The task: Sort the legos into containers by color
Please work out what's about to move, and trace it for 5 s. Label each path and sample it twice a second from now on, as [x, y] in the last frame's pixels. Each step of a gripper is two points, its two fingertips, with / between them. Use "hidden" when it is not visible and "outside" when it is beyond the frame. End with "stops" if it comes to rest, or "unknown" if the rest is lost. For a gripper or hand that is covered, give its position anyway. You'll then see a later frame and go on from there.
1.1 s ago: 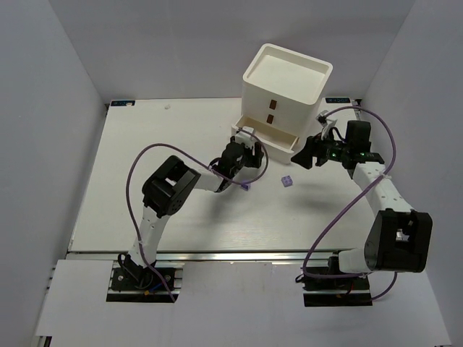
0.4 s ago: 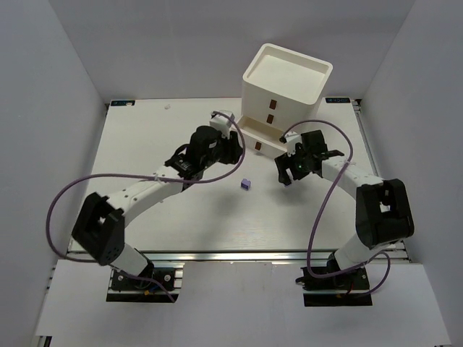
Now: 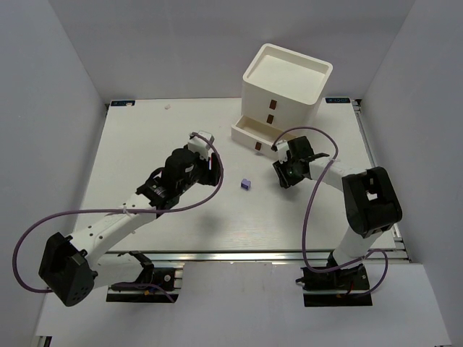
robot's left gripper: [207, 163]/[223, 169] [213, 168]/[229, 177] [222, 173]/[238, 185] [229, 182]/[246, 188] [236, 183]/[252, 185] [237, 182]/[256, 184] [242, 182]/[250, 182] [255, 152]/[264, 152] [270, 121]/[279, 120] [259, 120]/[273, 117] [249, 133]/[250, 133]
robot's right gripper: [282, 185]/[288, 181] [271, 177]/[276, 172] [273, 134]/[280, 130] [275, 136]/[283, 132] [274, 140]/[280, 137] [274, 163]/[283, 150] [281, 160]/[289, 149] [297, 148]/[297, 148] [306, 144]/[306, 144] [299, 151]/[310, 141] [288, 168]/[288, 168]

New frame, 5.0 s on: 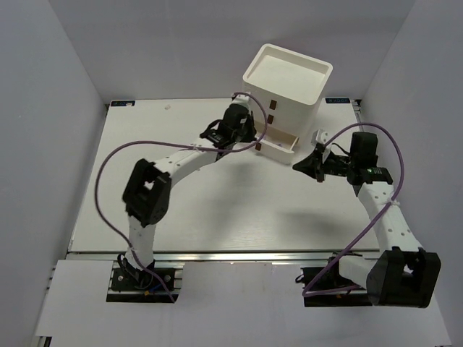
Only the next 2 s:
white drawer with brown handle: [264, 139] [264, 139] [265, 137] [269, 130] [272, 126]
robot's left gripper: [255, 131]/[255, 131] [198, 157]/[217, 165] [186, 157]/[207, 167] stops
robot's right gripper: [292, 166]/[292, 166] [265, 161]/[265, 161] [272, 150]/[272, 150] [270, 138]/[270, 138] [274, 133]/[274, 133]

